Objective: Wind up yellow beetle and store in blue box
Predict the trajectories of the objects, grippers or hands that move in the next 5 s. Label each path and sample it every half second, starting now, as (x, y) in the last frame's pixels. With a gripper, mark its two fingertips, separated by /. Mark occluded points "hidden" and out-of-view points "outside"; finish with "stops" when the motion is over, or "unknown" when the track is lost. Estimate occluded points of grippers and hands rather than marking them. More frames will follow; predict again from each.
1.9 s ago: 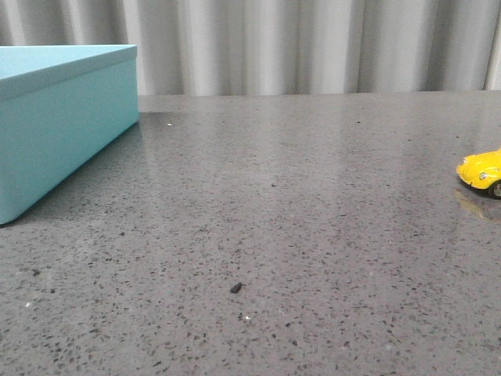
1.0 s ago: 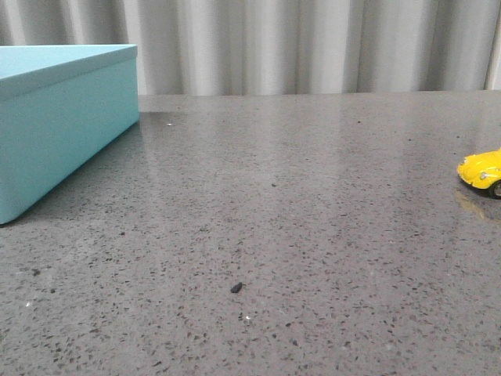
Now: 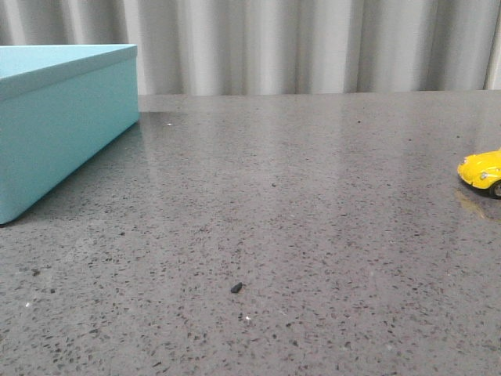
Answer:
yellow toy beetle car: (484, 172) (484, 172) (484, 172) (484, 172) (484, 172) (484, 172) (482, 170) (480, 169) (490, 168) hidden (375, 165)

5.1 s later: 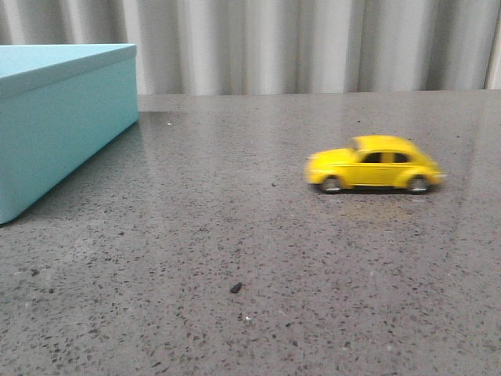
yellow toy beetle car: (375, 165) (152, 165) (132, 166) (132, 166) (132, 166) (132, 163) (137, 135) (75, 76) (11, 28) hidden hidden
robot's left gripper: outside outside (128, 27)/(151, 43) (198, 114)/(193, 145) (167, 140)/(160, 179) (167, 180)/(152, 217) (166, 187)/(159, 205) outside outside/(14, 124) outside/(27, 119) outside

